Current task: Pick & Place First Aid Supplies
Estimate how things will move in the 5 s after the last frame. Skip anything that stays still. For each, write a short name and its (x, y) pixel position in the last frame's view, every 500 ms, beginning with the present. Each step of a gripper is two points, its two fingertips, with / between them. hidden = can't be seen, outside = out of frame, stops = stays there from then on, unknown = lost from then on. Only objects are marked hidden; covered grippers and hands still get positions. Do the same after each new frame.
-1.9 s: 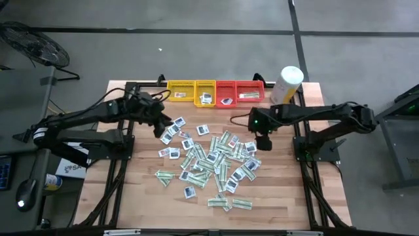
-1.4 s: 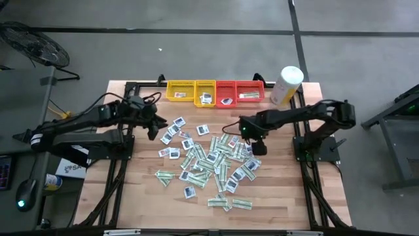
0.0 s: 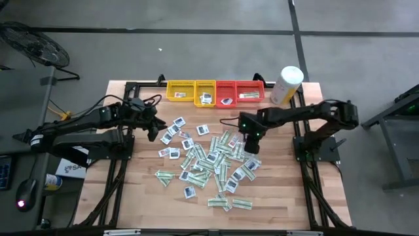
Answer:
blue and white square packet: (249, 147) (222, 119) (210, 104) (210, 99) (211, 97) (211, 98) (212, 101) (214, 108) (215, 110) (213, 108) (206, 96)
robot's left gripper: (166, 123)/(167, 127) (177, 113)/(178, 117) (197, 102)/(198, 106) (207, 98)/(208, 101) (211, 97)/(212, 100) (211, 97)/(212, 100) (212, 100)/(212, 100) (213, 109)/(213, 109) (213, 110)/(213, 110) (213, 105)/(213, 105) (203, 93)/(203, 93)
robot's right gripper: (247, 142)/(247, 141) (220, 120)/(220, 120) (210, 105)/(210, 105) (212, 101)/(212, 100) (212, 101)/(212, 100) (212, 101)/(212, 101) (215, 103)/(216, 101) (218, 111)/(218, 108) (217, 114)/(217, 110) (218, 112)/(218, 111) (227, 100)/(228, 97)

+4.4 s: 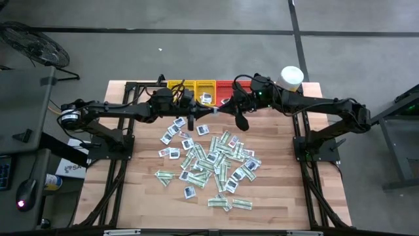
blue and white square packet: (215, 110) (208, 98) (199, 88) (205, 93) (206, 97) stops
robot's left gripper: (213, 108)/(213, 108) (206, 95)/(206, 95) (198, 89)/(198, 89) (203, 90)/(203, 90) (202, 94)/(204, 94) (194, 95)/(197, 98) (176, 113)/(179, 116) (172, 117)/(176, 120) (173, 118)/(177, 120) (173, 122)/(177, 125) (174, 124)/(174, 124)
robot's right gripper: (217, 112)/(217, 111) (225, 101)/(225, 99) (231, 97)/(232, 94) (236, 96)/(238, 93) (240, 98)/(242, 95) (239, 101)/(241, 99) (238, 104)/(240, 102) stops

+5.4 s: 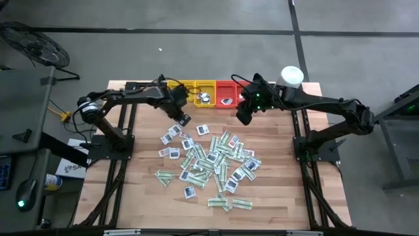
blue and white square packet: (185, 119) (199, 105) (210, 95) (214, 92) (214, 92) (220, 91) (227, 89) (228, 95) (229, 99) stops
robot's left gripper: (182, 118)/(182, 118) (201, 104)/(201, 104) (210, 92)/(210, 92) (211, 91)/(211, 91) (211, 92)/(211, 92) (212, 92)/(212, 93) (195, 87)/(199, 92) (186, 101)/(191, 105) (172, 116)/(178, 119) (170, 125)/(175, 126) (167, 129)/(172, 131)
robot's right gripper: (236, 108)/(237, 106) (220, 107)/(221, 104) (217, 102)/(221, 97) (216, 96)/(220, 91) (216, 94)/(217, 93) (218, 95)/(218, 95) (230, 90)/(230, 90) (228, 93)/(228, 93) (227, 95)/(228, 93) (224, 97)/(228, 93) (223, 99)/(226, 96)

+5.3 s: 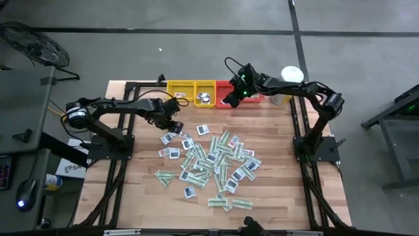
blue and white square packet: (175, 130) (175, 130) (175, 130) (175, 131) (177, 130) (180, 128) (187, 120) (194, 107) (199, 100) (203, 98) (204, 99)
robot's left gripper: (169, 128)/(175, 130) (167, 129)/(172, 131) (168, 132)/(173, 133) (170, 132)/(175, 133) (171, 133)/(173, 133) (172, 131)/(172, 131) (182, 118)/(182, 118) (191, 105)/(191, 105) (193, 102)/(193, 102) (200, 98)/(200, 98) (199, 99)/(200, 99)
robot's right gripper: (222, 101)/(225, 98) (221, 102)/(224, 99) (221, 102)/(224, 99) (221, 102)/(224, 99) (221, 103)/(224, 100) (219, 108)/(221, 105) (210, 116)/(211, 112) (206, 115)/(207, 110) (209, 106)/(212, 103) (219, 103)/(222, 100) (228, 100)/(232, 96)

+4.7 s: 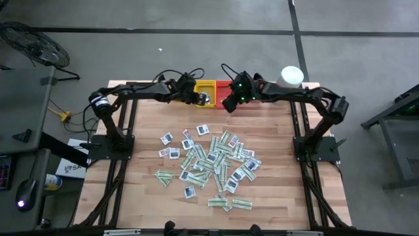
robot's left gripper: (200, 99)/(200, 99) (198, 99)/(201, 100) (193, 98)/(198, 100) (189, 114)/(194, 117) (192, 127)/(195, 130) (191, 128)/(195, 131) (191, 129)/(196, 131) (191, 127)/(196, 128) (192, 126)/(197, 127) (195, 129)/(200, 130) (197, 129)/(199, 129)
robot's right gripper: (224, 101)/(228, 98) (227, 103)/(231, 98) (224, 109)/(225, 106) (216, 113)/(216, 113) (207, 126)/(207, 126) (205, 129)/(205, 129) (206, 130)/(206, 130) (206, 132)/(206, 132) stops

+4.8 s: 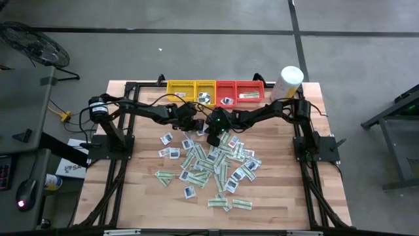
blue and white square packet: (202, 130) (202, 130) (202, 130) (206, 129) (211, 116) (205, 100) stops
robot's left gripper: (196, 129)/(200, 129) (198, 129)/(198, 129) (198, 130)/(198, 130) (203, 127)/(203, 127) (207, 111)/(207, 111) (199, 92)/(199, 92) (199, 90)/(199, 90) (201, 92)/(201, 93) (193, 95)/(196, 97) (174, 110)/(177, 112) (168, 129)/(171, 132)
robot's right gripper: (207, 134)/(207, 134) (207, 134)/(207, 134) (207, 127)/(207, 126) (217, 119)/(217, 118) (225, 115)/(225, 115) (226, 113)/(226, 113) (227, 108)/(227, 107) stops

